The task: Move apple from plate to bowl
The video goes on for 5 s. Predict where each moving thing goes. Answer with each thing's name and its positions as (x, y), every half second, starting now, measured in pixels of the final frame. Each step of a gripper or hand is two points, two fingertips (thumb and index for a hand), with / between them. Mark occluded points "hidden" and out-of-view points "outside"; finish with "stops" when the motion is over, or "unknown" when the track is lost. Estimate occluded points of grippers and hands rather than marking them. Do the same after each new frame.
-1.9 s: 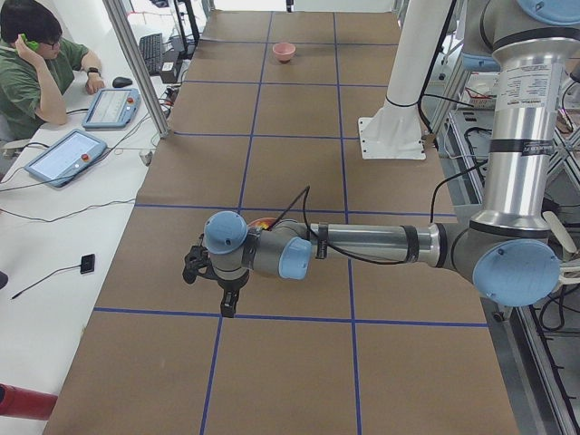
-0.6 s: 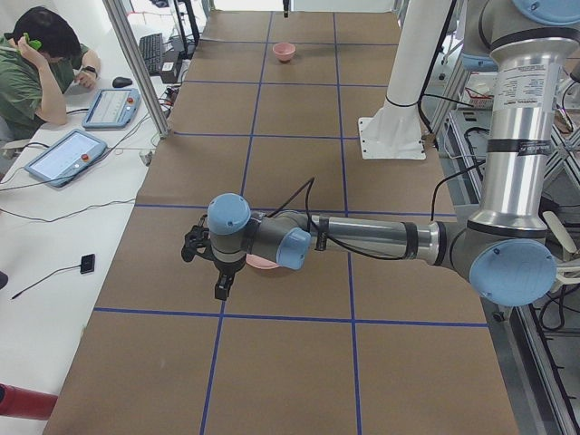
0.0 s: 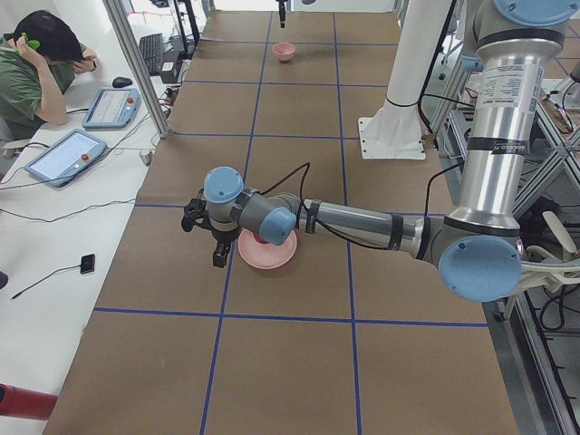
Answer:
red-yellow apple: (264, 232) (264, 232) (264, 232) (264, 232) (264, 232) (264, 232) (264, 232) (264, 232) (264, 232) (264, 228) (263, 218)
small pink bowl: (284, 52) (284, 52) (284, 52) (284, 55) (281, 52) (275, 46) (270, 40) (266, 42) (265, 48) (265, 58) (265, 69)
human hand on the right: (74, 66)/(74, 60) (81, 56)/(81, 49) (85, 56)/(86, 51) (85, 76)/(90, 79) (88, 83)/(93, 89) (91, 84)/(97, 88) stops
robot's left gripper: (222, 264)/(232, 237) (226, 247)/(234, 222) (224, 242)/(233, 217) (226, 237)/(233, 212) (235, 229)/(240, 205) (243, 228)/(247, 206) (252, 234)/(257, 213) (255, 239)/(260, 217) (259, 241)/(264, 220) (262, 241)/(267, 221) (261, 230)/(265, 212)
robot's right gripper: (284, 28)/(283, 21) (279, 44)/(276, 37) (281, 51)/(278, 45) (283, 53)/(283, 52) (280, 47)/(280, 46) (274, 37)/(274, 37) (271, 35)/(271, 34) (268, 41)/(268, 40) (267, 47)/(267, 47) (267, 56)/(267, 56) (270, 67)/(270, 66)

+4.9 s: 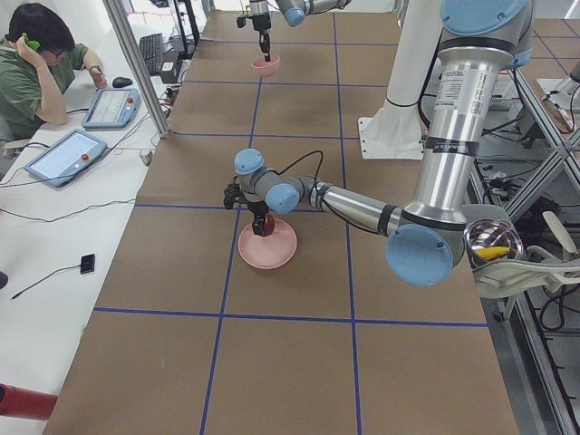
red-yellow apple: (264, 225) (259, 200) (255, 176) (260, 159) (266, 150) (268, 148) (268, 135) (265, 117) (260, 116) (261, 126) hidden
small pink bowl: (266, 65) (263, 81) (260, 96) (260, 115) (260, 129) stops
robot's left gripper: (262, 235)/(266, 217) (257, 207)/(260, 190) (253, 183)/(255, 166) (260, 167)/(261, 151) (266, 157)/(268, 142) (269, 157)/(270, 142) (272, 138)/(272, 124) (265, 122)/(263, 108) (261, 125)/(260, 112) (263, 132)/(262, 119) (262, 135)/(260, 122)
robot's right gripper: (269, 63)/(269, 63) (271, 79)/(271, 79) (263, 96)/(263, 95) (260, 112)/(260, 111) (262, 124)/(262, 123) (257, 123)/(257, 119) (251, 104)/(253, 95) (254, 76)/(254, 67) (258, 62)/(259, 53) (258, 56)/(259, 47) (259, 53)/(260, 45)

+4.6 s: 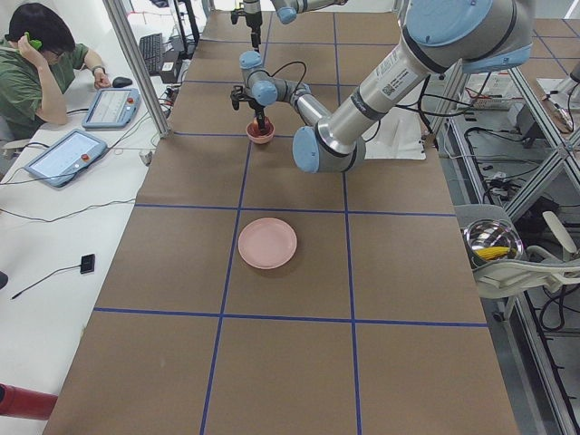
robot's left gripper: (263, 132)/(262, 120) (261, 136)/(259, 122) (254, 141)/(254, 125) (241, 157)/(244, 139) (224, 206)/(233, 186) (194, 281)/(208, 254) (208, 340)/(221, 306) (214, 329)/(222, 295) (231, 319)/(239, 287) stops
robot's right gripper: (258, 55)/(260, 46) (259, 53)/(261, 44) (260, 43)/(261, 34) (268, 34)/(268, 24) (277, 31)/(277, 20) (283, 21)/(283, 11) (288, 13)/(288, 3) (292, 11)/(293, 2) stops

